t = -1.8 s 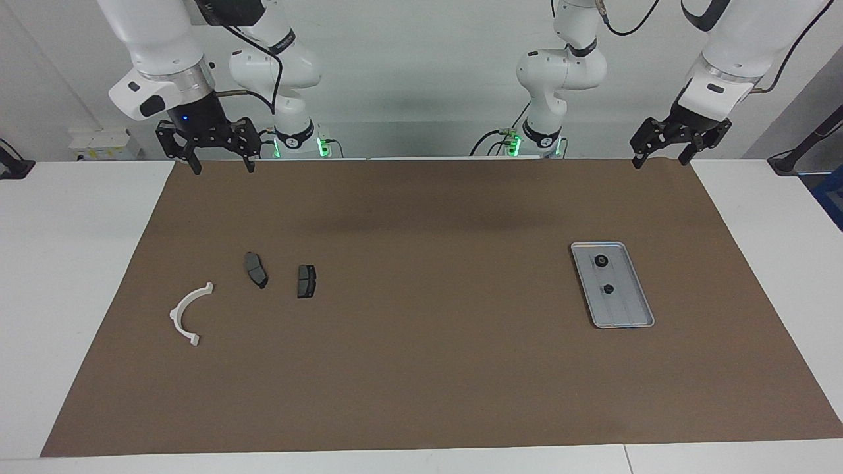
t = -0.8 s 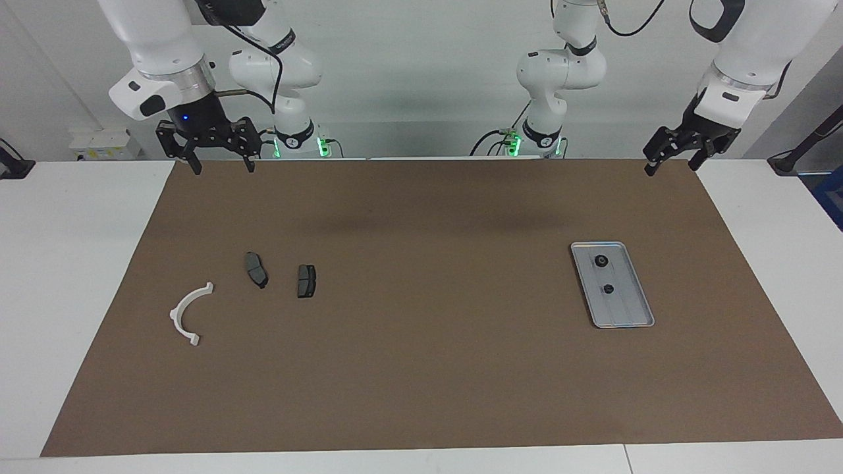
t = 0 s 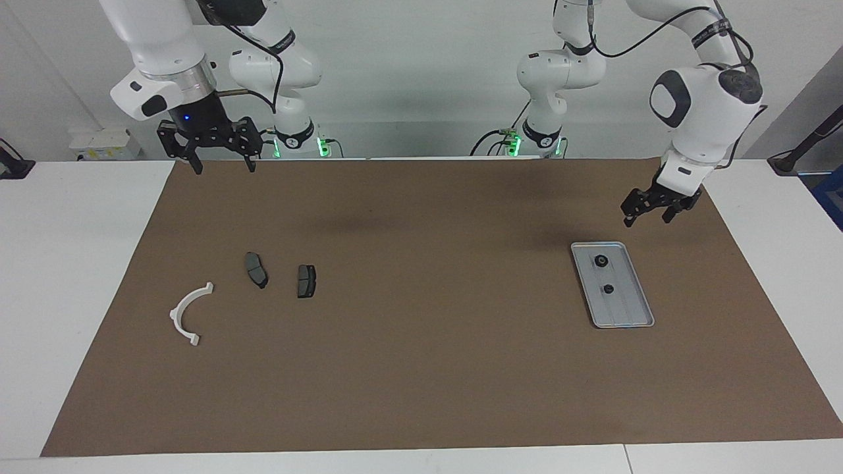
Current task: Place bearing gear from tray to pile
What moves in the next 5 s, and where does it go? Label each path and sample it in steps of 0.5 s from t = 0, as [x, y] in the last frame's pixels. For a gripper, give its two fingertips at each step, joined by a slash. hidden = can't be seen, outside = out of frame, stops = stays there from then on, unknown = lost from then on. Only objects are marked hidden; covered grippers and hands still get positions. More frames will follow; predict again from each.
larger black bearing gear: [601, 261] [601, 261] [601, 261] [601, 261] [601, 261] [601, 261] [601, 261] [601, 261] [601, 261] [514, 254] [461, 267]
robot's left gripper: [614, 237]/[648, 234] [602, 244]/[635, 241] [593, 252]/[627, 250] [592, 257]/[624, 255] [589, 259]/[622, 257] [588, 259]/[620, 257] [587, 261]/[614, 259] [592, 263]/[604, 262] [603, 259]/[615, 257] [471, 257]/[483, 252] [445, 280]/[457, 276]
robot's right gripper: [201, 170]/[250, 168] [200, 167]/[249, 165] [197, 167]/[247, 165] [195, 167]/[244, 166] [202, 175]/[250, 174] [220, 205]/[264, 204] [240, 229]/[282, 230] [254, 243]/[295, 242] [258, 253]/[298, 252] [257, 253]/[297, 253] [239, 255]/[279, 254]

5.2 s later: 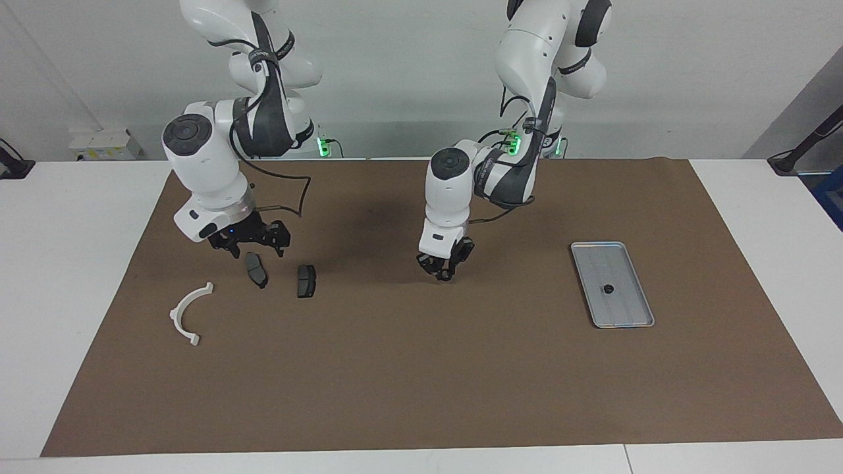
robot's left gripper: [439, 279]/[450, 274] [431, 275]/[443, 271] [440, 280]/[469, 269] [546, 246]/[586, 238] [625, 260]/[663, 257] [606, 281]/[641, 278] [602, 288]/[634, 285] [596, 286]/[627, 284] [595, 287]/[626, 285] [595, 290]/[626, 288] [601, 292]/[620, 291]
robot's right gripper: [239, 255]/[280, 254] [239, 255]/[280, 254] [239, 255]/[280, 254] [288, 249]/[328, 251] [368, 247]/[404, 252] [416, 254]/[450, 262] [423, 272]/[456, 282] [424, 269]/[453, 281] [426, 269]/[452, 279] [433, 272]/[445, 277] [423, 272]/[435, 277]

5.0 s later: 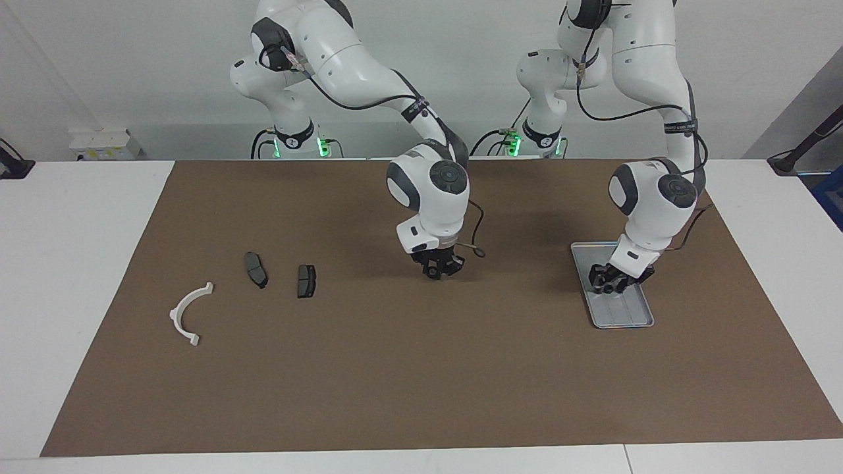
larger black bearing gear: [433, 273] [315, 278] [277, 297] [252, 319] [250, 332] stops
smaller black bearing gear: [609, 288] [611, 288] [547, 273] [468, 258] [441, 275] [441, 283] stops
robot's left gripper: [600, 292]/[620, 291] [608, 291]/[617, 291] [563, 269]/[573, 267] [443, 262]/[451, 258] [436, 285]/[444, 282] [438, 290]/[449, 284] [457, 301]/[487, 286] [588, 282]/[626, 272] [651, 222]/[694, 214] [676, 173]/[719, 166] [681, 163]/[725, 156]
robot's right gripper: [425, 272]/[437, 277] [316, 278]/[332, 279] [240, 308]/[256, 306] [242, 332]/[257, 330] [244, 338]/[258, 336] [232, 334]/[271, 327] [269, 300]/[311, 298] [365, 266]/[402, 277] [419, 264]/[451, 278] [426, 273]/[458, 287] [427, 277]/[456, 289]

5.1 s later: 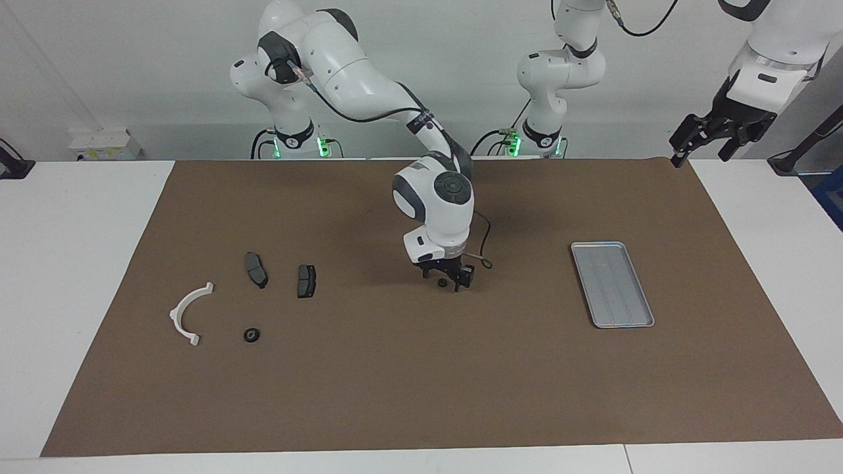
smaller black bearing gear: [443, 283] [443, 283] [434, 285] [349, 304] [296, 324] [292, 333] stops
robot's left gripper: [678, 163]/[721, 157] [661, 174]/[704, 168] [652, 173]/[695, 168] [647, 171]/[690, 167] [641, 170]/[684, 166] [635, 164]/[677, 161] [635, 164]/[677, 161] [634, 164]/[676, 161] stops
robot's right gripper: [428, 278]/[456, 290] [436, 283]/[449, 289] [432, 284]/[440, 288] [340, 304]/[350, 305] [280, 334]/[290, 333] [287, 338]/[297, 337] [273, 338]/[307, 334] [263, 328]/[304, 324] [244, 308]/[287, 305] [214, 215]/[262, 214] [211, 158]/[259, 157]

